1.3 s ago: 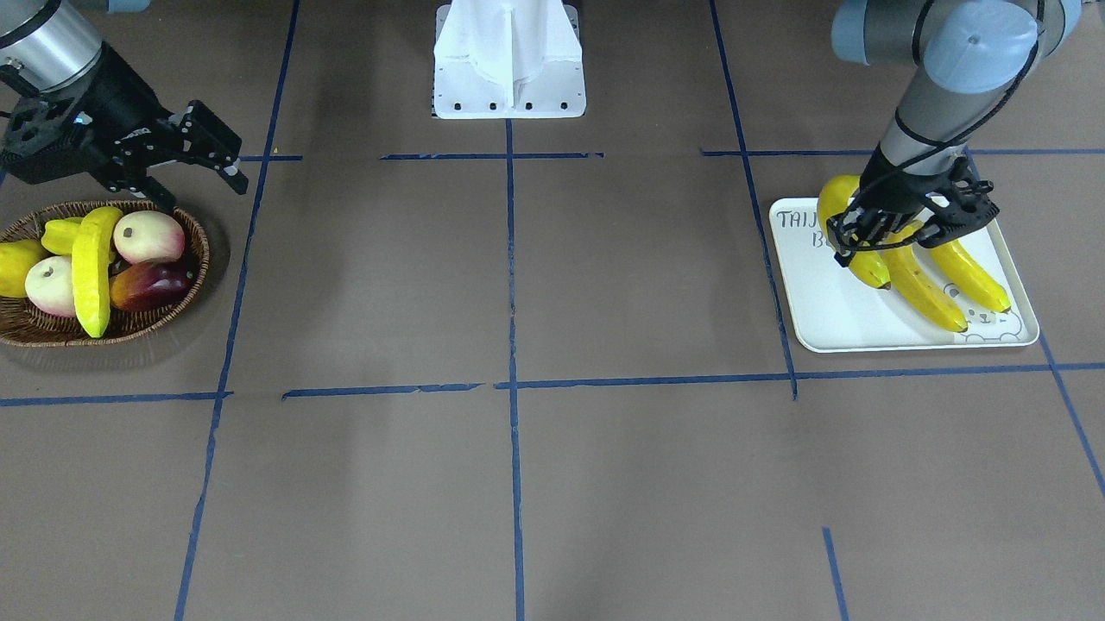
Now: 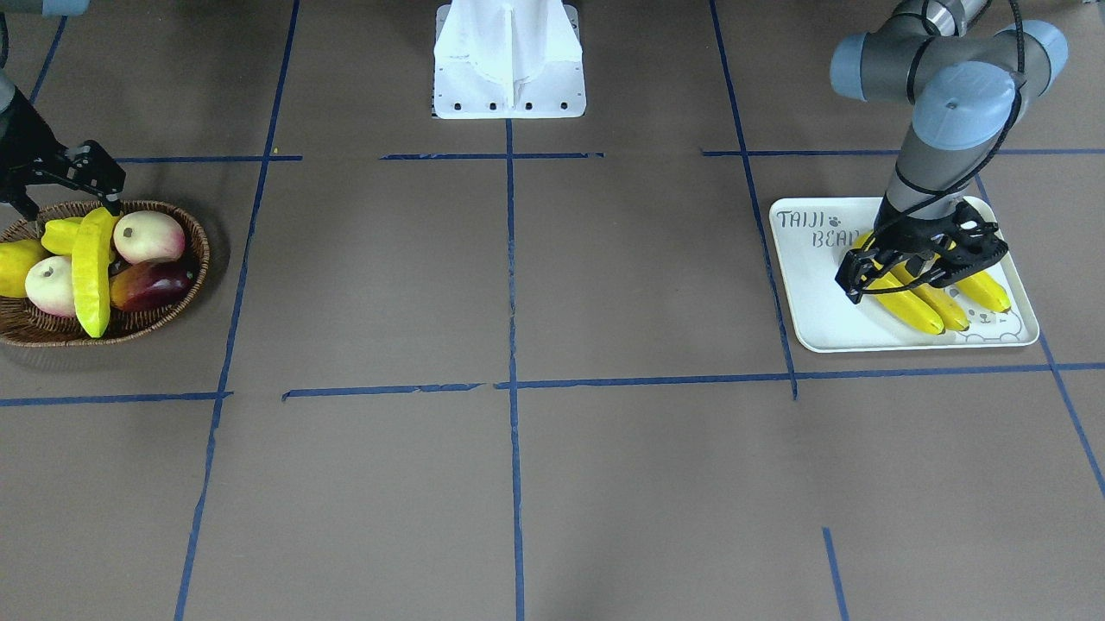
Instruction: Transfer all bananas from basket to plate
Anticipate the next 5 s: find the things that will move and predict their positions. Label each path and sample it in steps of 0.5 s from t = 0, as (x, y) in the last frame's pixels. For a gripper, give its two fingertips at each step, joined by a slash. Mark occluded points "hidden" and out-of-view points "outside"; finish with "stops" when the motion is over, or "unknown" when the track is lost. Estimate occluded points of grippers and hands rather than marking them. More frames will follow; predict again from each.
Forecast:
bright yellow banana: (91, 269) (91, 269) (91, 269) (91, 261) (90, 253) (137, 251) (304, 231) (438, 188) (454, 179) (466, 174) (479, 179)
robot's left gripper: (908, 275)/(853, 299) (901, 278)/(846, 301) (899, 278)/(843, 302) (896, 279)/(841, 302) (892, 280)/(837, 302) (832, 282)/(778, 303) (676, 267)/(627, 276) (575, 223)/(534, 223) (497, 200)/(454, 200) (475, 189)/(435, 188) (460, 193)/(444, 193)
robot's right gripper: (119, 213)/(42, 218) (111, 239)/(39, 240) (125, 241)/(60, 243) (116, 244)/(72, 245) (105, 232)/(78, 233) (144, 215)/(116, 220) (372, 200)/(350, 209) (451, 151)/(432, 164) (469, 135)/(451, 150) (471, 132)/(453, 147) (484, 122)/(463, 140)

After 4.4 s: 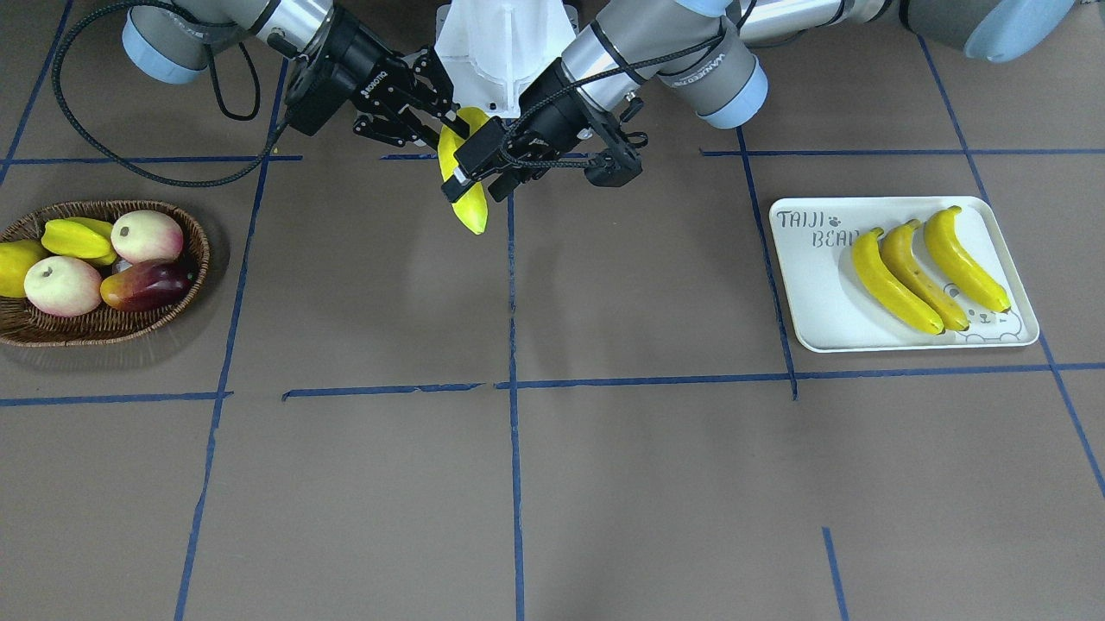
bright yellow banana: (463, 173) (476, 177) (489, 182) (555, 209) (687, 246) (825, 248) (851, 267) stops
robot's left gripper: (477, 191)/(436, 190) (461, 193)/(442, 192) (471, 202)/(456, 201) (539, 240)/(525, 242) (697, 290)/(683, 294) (829, 279)/(812, 284) (866, 273)/(838, 281) (912, 261)/(857, 274) (1092, 240)/(1021, 243) outside outside
robot's right gripper: (471, 132)/(453, 147) (476, 129)/(457, 144) (496, 104)/(456, 137) (480, 105)/(434, 142) (393, 135)/(344, 167) (310, 199)/(247, 223) (251, 211)/(184, 230) (129, 230)/(49, 248) outside outside outside

